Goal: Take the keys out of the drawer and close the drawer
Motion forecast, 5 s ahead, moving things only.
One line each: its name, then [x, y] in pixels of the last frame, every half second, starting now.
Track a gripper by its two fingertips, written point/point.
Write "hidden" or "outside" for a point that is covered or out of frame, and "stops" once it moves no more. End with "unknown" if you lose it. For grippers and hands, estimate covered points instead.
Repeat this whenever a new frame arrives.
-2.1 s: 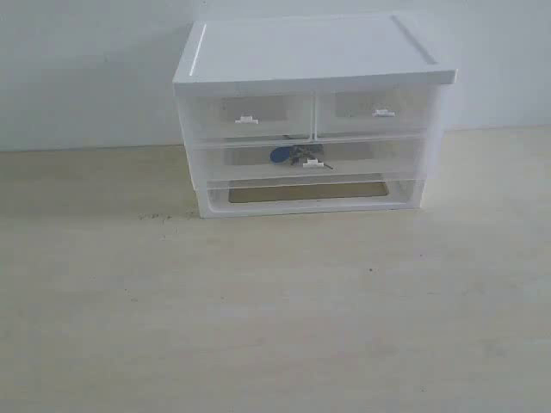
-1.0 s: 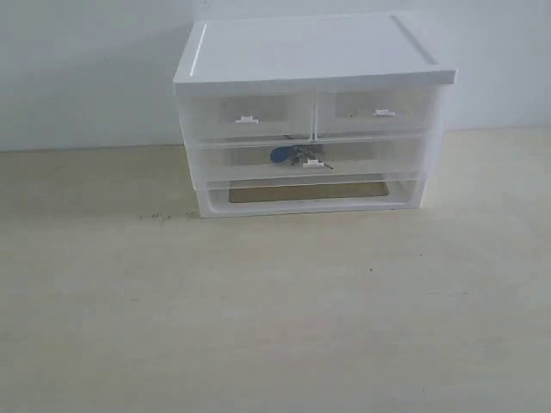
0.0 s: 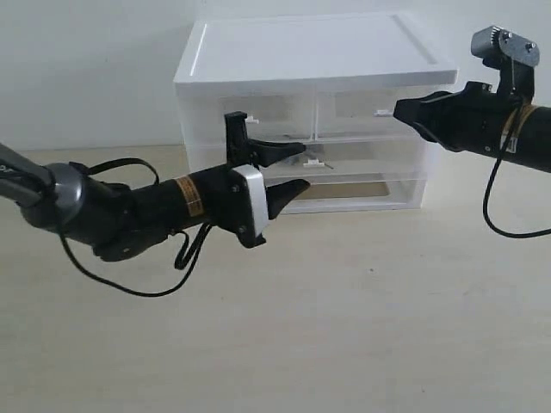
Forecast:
bunch of keys with blue fob: [299, 154] [299, 154] [299, 154] [299, 154] [299, 154] [299, 154] [297, 155] [294, 159] [297, 161] [300, 182] [300, 186]
wide clear plastic drawer: [311, 157] [311, 157] [311, 157] [311, 157] [311, 157] [311, 157] [309, 158] [305, 161] [309, 162] [313, 176] [313, 180]
robot's left gripper: [304, 145]/[307, 181] [323, 151]/[320, 183] [325, 160]/[324, 164] [320, 162]/[320, 166] [318, 163]/[318, 168] [322, 153]/[320, 172] [327, 159]/[326, 163] [322, 169]/[322, 172] [327, 171]/[327, 175] [336, 203]/[336, 206] [340, 216]/[340, 219]
robot's right gripper: [391, 108]/[392, 108] [392, 109]/[392, 109] [392, 109]/[392, 109] [392, 109]/[392, 109] [392, 108]/[392, 108] [392, 108]/[392, 108] [393, 109]/[393, 109] [394, 111]/[394, 111] [381, 127]/[381, 127] [375, 127]/[375, 127] [374, 127]/[374, 127]

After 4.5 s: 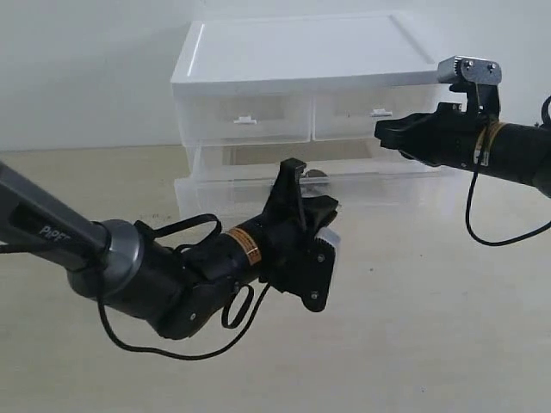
bunch of keys with blue fob: [300, 182] [300, 186] [300, 189] [300, 189] [300, 190] [300, 190] [300, 191] [300, 191] [300, 191] [300, 198] [299, 207]
wide clear plastic drawer: [313, 176] [313, 180] [313, 182] [313, 182] [313, 183] [313, 183] [313, 183] [313, 183] [313, 183] [312, 188] [311, 195]
robot's left gripper: [336, 203]/[336, 206] [340, 216]/[340, 219] [330, 203]/[328, 219] [319, 192]/[316, 218] [321, 202]/[321, 206] [337, 221]/[337, 224] [341, 205]/[342, 209] [298, 122]/[311, 165] [240, 171]/[254, 230] [254, 192]/[259, 217] [246, 201]/[247, 223]

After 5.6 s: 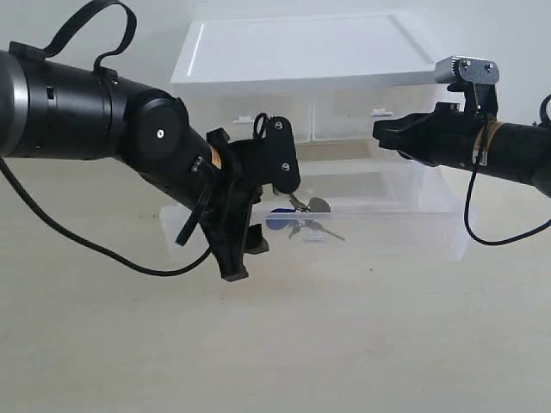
bunch of keys with blue fob: [302, 217] [302, 217] [302, 217] [302, 217] [302, 209] [300, 195] [312, 177] [345, 194] [366, 295] [330, 295] [325, 304]
robot's left gripper: [256, 203]/[262, 249] [278, 124]/[306, 167] [284, 163]/[306, 192] [297, 189]/[317, 219] [294, 192]/[305, 210] [294, 183]/[301, 198] [299, 133]/[307, 148] [338, 144]/[346, 163] [349, 284]/[357, 305] [334, 254]/[346, 282] [351, 301]/[354, 306]

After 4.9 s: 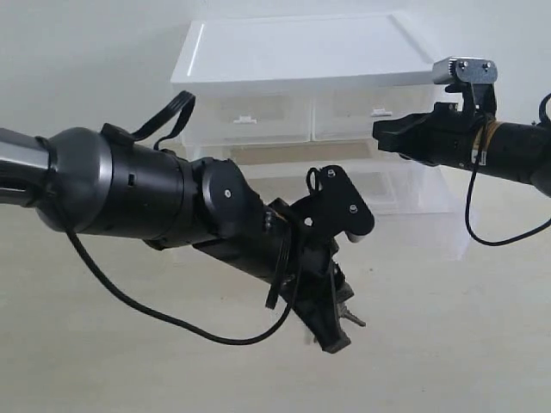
bunch of keys with blue fob: [325, 304] hidden [325, 304] [325, 304] [325, 304] [325, 304] [325, 304] [325, 304] [325, 302] [323, 288] [319, 259]
wide clear plastic drawer: [314, 202] [330, 235] [321, 204] [311, 174] [311, 174] [311, 170] [310, 157] stops
robot's left gripper: [343, 286]/[350, 301] [359, 349]/[360, 353] [280, 194]/[282, 197] [283, 148]/[286, 151] [316, 183]/[318, 186] [302, 204]/[304, 207] [300, 159]/[302, 161] [281, 182]/[283, 184] [338, 343]/[339, 347] [317, 274]/[318, 277] [308, 218]/[309, 221]

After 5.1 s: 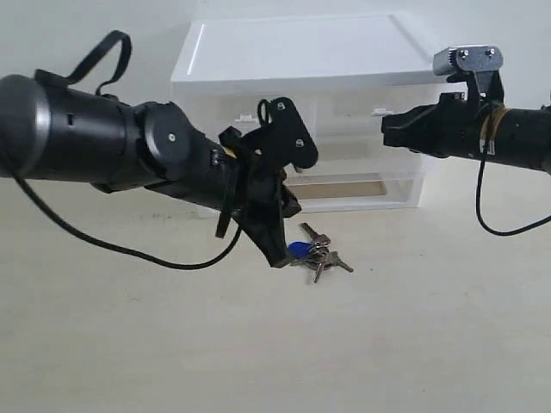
robot's left gripper: [297, 208]/[298, 210] [224, 121]/[227, 124] [56, 56]/[60, 58] outside outside outside outside outside outside outside outside
robot's right gripper: [381, 121]/[381, 121] [421, 59]/[422, 58] [549, 49]/outside outside outside outside outside stops

